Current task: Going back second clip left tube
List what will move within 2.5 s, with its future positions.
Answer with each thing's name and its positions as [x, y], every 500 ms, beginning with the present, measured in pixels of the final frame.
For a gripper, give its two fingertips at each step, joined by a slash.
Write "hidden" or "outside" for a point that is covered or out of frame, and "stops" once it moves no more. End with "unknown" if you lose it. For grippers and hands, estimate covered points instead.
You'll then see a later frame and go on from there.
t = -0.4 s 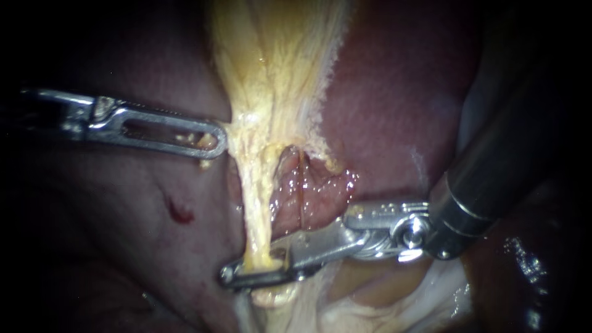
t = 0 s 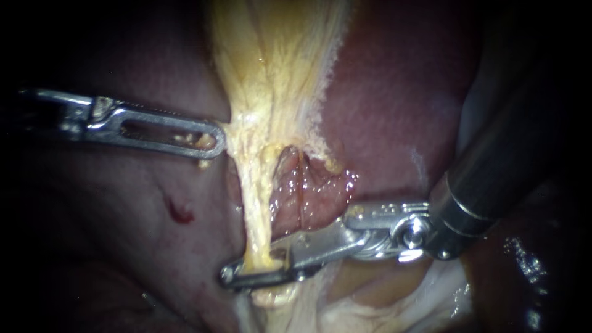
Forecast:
white surgical clip: [254, 270] [257, 254] [259, 239] [259, 234] [259, 234] [266, 234]
yellow gallbladder with duct: [273, 113] [273, 109] [274, 105] [274, 105] [274, 105] [282, 105]
left gripper: [225, 142]/[227, 134] [224, 141]/[226, 134] [223, 140]/[225, 133] [222, 140]/[224, 133] [222, 140]/[224, 133] [247, 147]/[248, 141]
right gripper: [224, 269]/[223, 281] [230, 249]/[231, 279] [235, 229]/[239, 278] [279, 203]/[272, 258] [342, 168]/[346, 227] [353, 163]/[357, 220]

